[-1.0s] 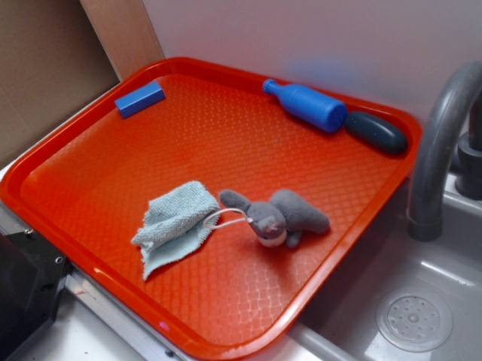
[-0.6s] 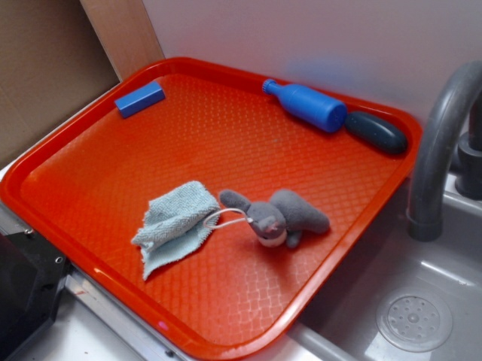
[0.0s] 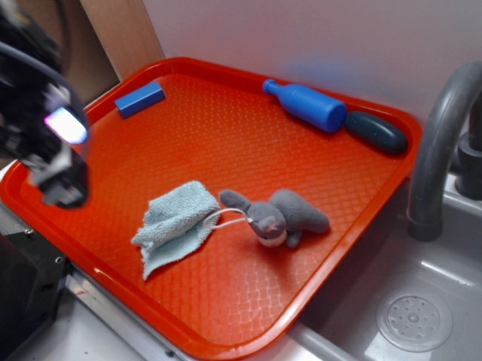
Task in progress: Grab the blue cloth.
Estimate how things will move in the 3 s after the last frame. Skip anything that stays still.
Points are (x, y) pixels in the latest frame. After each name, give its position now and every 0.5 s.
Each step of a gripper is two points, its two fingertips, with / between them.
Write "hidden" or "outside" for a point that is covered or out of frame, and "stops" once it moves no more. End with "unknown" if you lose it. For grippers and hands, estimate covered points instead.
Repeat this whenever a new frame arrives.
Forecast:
light blue cloth: (175, 225) (175, 225) (175, 225) (189, 223) (202, 220) (153, 165) (111, 124)
robot's right gripper: (87, 126)/(92, 170) (125, 152)/(128, 194) (126, 152)/(129, 194) (172, 211)/(177, 261) (190, 208)/(200, 248) (153, 177)/(162, 190) (64, 78)/(73, 81)

